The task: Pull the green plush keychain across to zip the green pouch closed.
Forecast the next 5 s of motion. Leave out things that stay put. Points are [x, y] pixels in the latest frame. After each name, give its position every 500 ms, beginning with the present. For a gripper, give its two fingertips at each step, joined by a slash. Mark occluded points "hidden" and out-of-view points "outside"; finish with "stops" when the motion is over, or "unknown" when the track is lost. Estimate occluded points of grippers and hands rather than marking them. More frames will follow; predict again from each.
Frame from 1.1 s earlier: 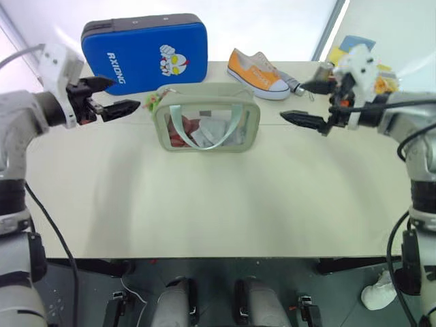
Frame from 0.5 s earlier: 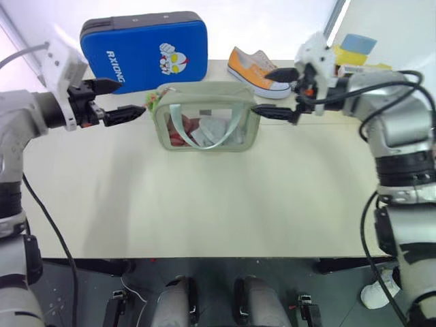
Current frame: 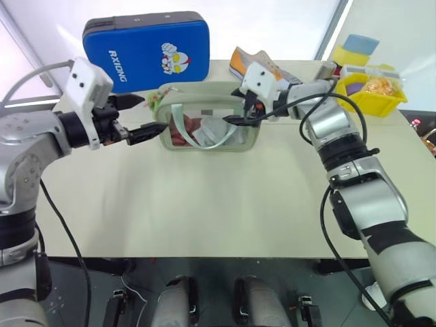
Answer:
green pouch: [206, 117] [205, 115] [202, 131] [203, 141] [205, 142] stops
green plush keychain: [153, 102] [154, 96] [150, 111] [150, 121] [151, 121] [153, 121] [152, 117] [151, 106] [165, 95] [179, 101] [192, 107]
left gripper: [146, 99]/[168, 125] [118, 89]/[146, 114] [115, 90]/[143, 114] [123, 92]/[150, 117] [125, 100]/[150, 123] [129, 109]/[151, 128] [136, 108]/[151, 122] [145, 100]/[148, 107] [154, 95]/[158, 101] [154, 108]/[161, 118] [153, 122]/[164, 136]
right gripper: [230, 93]/[222, 119] [231, 99]/[224, 107] [229, 118]/[222, 127] [232, 127]/[225, 138] [238, 129]/[232, 145] [248, 133]/[241, 143] [250, 134]/[244, 143] [250, 133]/[244, 141] [248, 131]/[242, 139] [246, 130]/[240, 138] [244, 129]/[238, 137]

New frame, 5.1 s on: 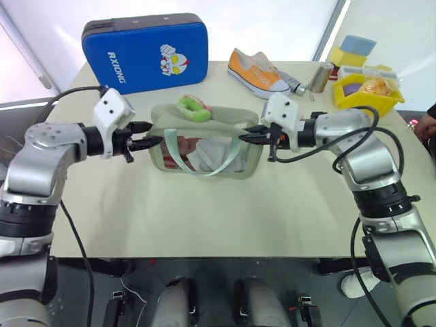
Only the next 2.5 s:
green plush keychain: [195, 108] [195, 108] [196, 108] [208, 102] [255, 102] [302, 116]
right gripper: [243, 129]/[238, 137] [235, 116]/[229, 131] [213, 99]/[207, 123] [211, 97]/[207, 111] [259, 99]/[256, 104] [306, 113]/[304, 119]

